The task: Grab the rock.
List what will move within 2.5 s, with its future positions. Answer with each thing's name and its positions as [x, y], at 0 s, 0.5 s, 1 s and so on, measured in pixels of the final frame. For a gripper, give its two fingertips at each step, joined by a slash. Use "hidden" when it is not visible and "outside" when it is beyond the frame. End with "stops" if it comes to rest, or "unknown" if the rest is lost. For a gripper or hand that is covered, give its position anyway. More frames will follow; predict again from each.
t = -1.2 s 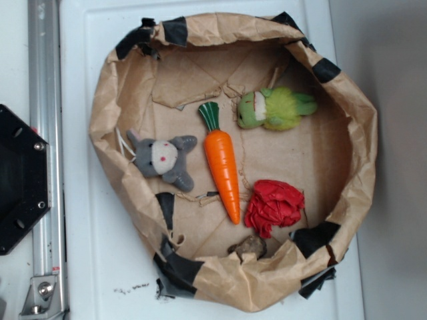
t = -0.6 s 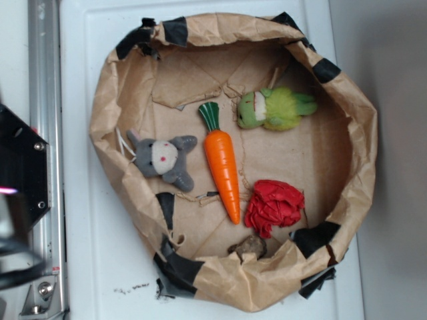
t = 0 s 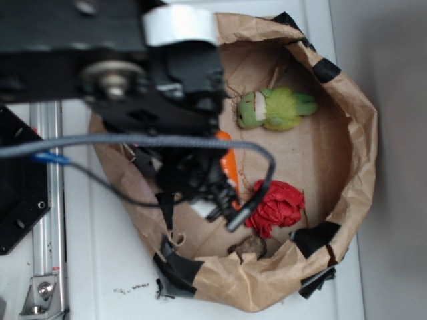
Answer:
robot's right gripper: [144, 143]/[202, 203] [187, 192]/[244, 237] [206, 231]/[257, 275] [221, 248]/[269, 293] [240, 245]/[266, 280] [244, 194]/[262, 234]

